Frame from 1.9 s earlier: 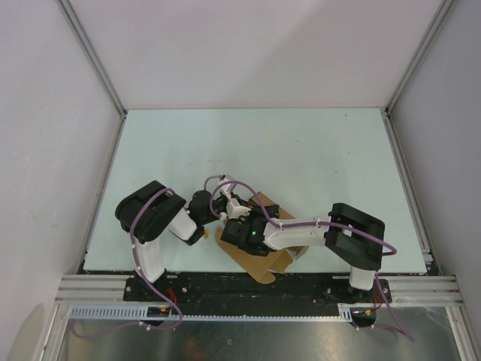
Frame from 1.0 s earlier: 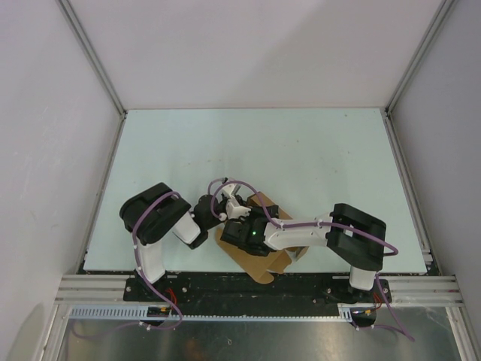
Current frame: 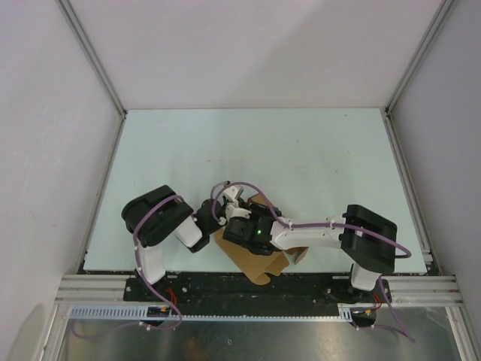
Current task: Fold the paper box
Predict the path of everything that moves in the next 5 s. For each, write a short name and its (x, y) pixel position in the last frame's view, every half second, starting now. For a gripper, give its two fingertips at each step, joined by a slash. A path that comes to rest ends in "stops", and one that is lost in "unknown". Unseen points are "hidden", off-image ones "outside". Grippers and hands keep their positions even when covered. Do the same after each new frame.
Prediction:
robot's left gripper: (255, 206)/(256, 207) (256, 207)/(257, 207) (261, 212)/(261, 212) (260, 210)/(260, 210) (254, 202)/(254, 202) (253, 202)/(253, 202) (253, 205)/(253, 205) (253, 204)/(253, 205) (252, 205)/(253, 205) (250, 204)/(258, 210) (237, 208)/(254, 223)
robot's right gripper: (268, 224)/(275, 209) (266, 226)/(274, 210) (254, 213)/(269, 197) (271, 190)/(275, 188) (271, 190)/(273, 189) (267, 200)/(267, 200) (262, 206)/(262, 206) stops

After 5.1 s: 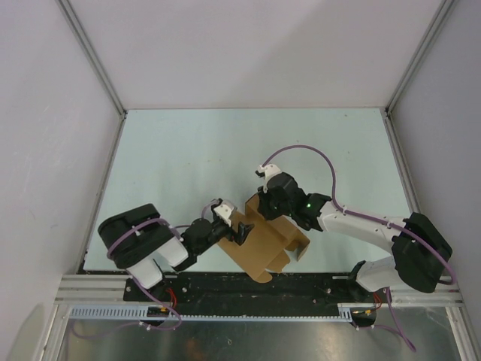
robot's left gripper: (236, 209)/(254, 224) (234, 205)/(251, 220) (234, 177)/(254, 192) (243, 166)/(262, 179) (246, 165)/(264, 179) (244, 164)/(263, 178) (243, 166)/(262, 180) (243, 166)/(261, 180) (239, 168)/(257, 181) (235, 167)/(253, 181) (239, 174)/(256, 188)
robot's right gripper: (259, 209)/(259, 209) (260, 207)/(261, 206) (277, 198)/(286, 196) (303, 218)/(317, 220) (306, 230)/(315, 231) (302, 232)/(316, 235) (302, 246)/(312, 251) (304, 247)/(306, 248) (306, 228)/(306, 228) (303, 207)/(303, 207) (298, 197)/(298, 197)

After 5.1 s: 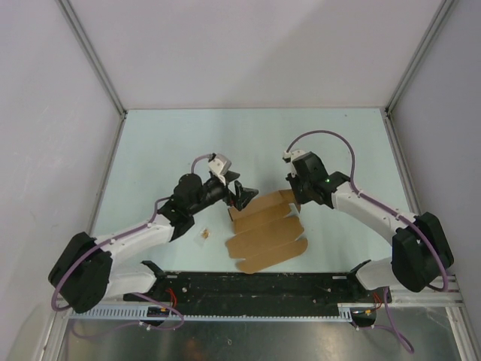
brown cardboard box: (268, 231) (268, 231) (268, 231) (268, 231) (268, 231) (268, 231) (268, 231) (268, 232) (269, 233) (268, 237) (267, 241)
robot's left gripper: (240, 175)/(257, 190) (250, 185)/(263, 199) (253, 186)/(266, 200) (255, 190)/(267, 203) (256, 191)/(267, 204) (257, 192)/(267, 204) (257, 193)/(267, 205) (258, 193)/(268, 205) (258, 194)/(268, 206) (259, 196)/(268, 208) (259, 201)/(268, 213)
robot's right gripper: (297, 197)/(298, 196) (289, 199)/(294, 196) (288, 197)/(294, 195) (297, 196)/(304, 195) (303, 192)/(310, 193) (295, 195)/(303, 195) (294, 195)/(296, 195) (294, 195)/(294, 195) (290, 195)/(290, 195) (288, 197)/(288, 197) (286, 201)/(286, 201)

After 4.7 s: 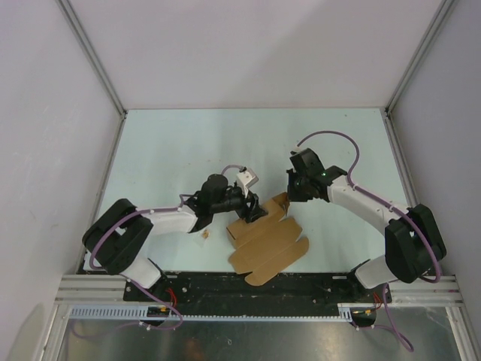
brown cardboard box: (268, 239) (266, 242) (262, 244) stops
robot's left gripper: (259, 200)/(268, 212) (258, 201)/(267, 213) (259, 203)/(267, 214) (258, 204)/(267, 215) (258, 203)/(267, 215) (257, 204)/(266, 215) (250, 193)/(261, 206) (260, 218)/(268, 231) (264, 242)/(268, 247) (269, 247)/(271, 249) (268, 252)/(269, 254)
robot's right gripper: (287, 199)/(287, 199) (286, 203)/(286, 203) (287, 209)/(287, 209) (284, 212)/(292, 212) (302, 217)/(313, 220) (292, 241)/(302, 244) (295, 231)/(304, 234) (297, 209)/(308, 211) (289, 200)/(298, 199) (287, 206)/(293, 205) (288, 208)/(293, 208)

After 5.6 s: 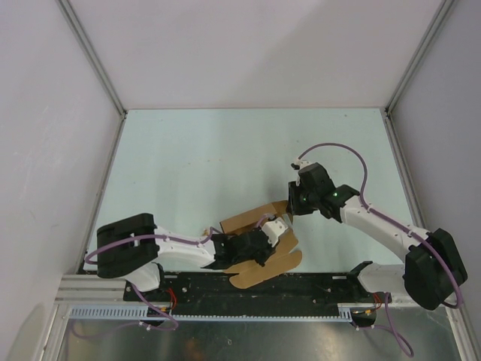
brown cardboard box: (260, 244) (260, 244) (261, 244) (262, 244) (262, 243) (262, 243) (252, 244) (249, 234) (254, 224) (263, 218) (266, 215)
robot's left gripper: (274, 248)/(275, 250) (289, 247)/(289, 247) (290, 246)/(290, 246) (290, 245)/(290, 245) (290, 245)/(290, 245) (290, 246)/(290, 246) (293, 240)/(293, 240) (288, 229)/(288, 229) (263, 237)/(263, 237) (258, 233)/(258, 233) (260, 232)/(260, 232)
robot's right gripper: (287, 210)/(291, 209) (290, 210)/(292, 209) (292, 209)/(292, 209) (291, 211)/(291, 211) (291, 218)/(291, 218) (293, 218)/(293, 218) (292, 221)/(292, 221) (292, 221)/(292, 221) (298, 216)/(298, 216) (311, 204)/(311, 204) (311, 203)/(311, 203)

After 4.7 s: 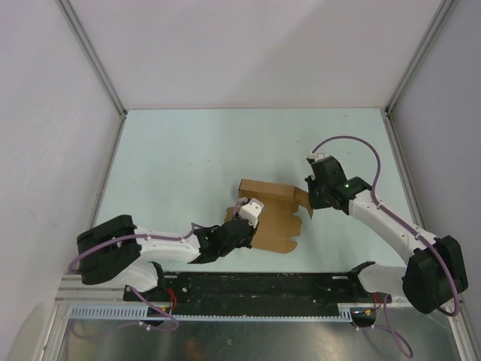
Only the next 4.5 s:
robot's left gripper: (256, 228)/(256, 228) (264, 233)/(264, 233) (268, 234)/(268, 234) (270, 235)/(270, 235) (271, 235)/(271, 235) (271, 235)/(271, 235) (271, 235)/(271, 235) (271, 236)/(271, 236) (274, 236)/(274, 236) (279, 228)/(279, 229)
robot's right gripper: (312, 203)/(312, 203) (309, 202)/(309, 202) (301, 205)/(301, 205) (292, 209)/(292, 209) (286, 211)/(294, 211) (283, 209)/(289, 209) (279, 209)/(285, 209) (278, 205)/(287, 204) (295, 188)/(305, 188) (307, 190)/(317, 192)

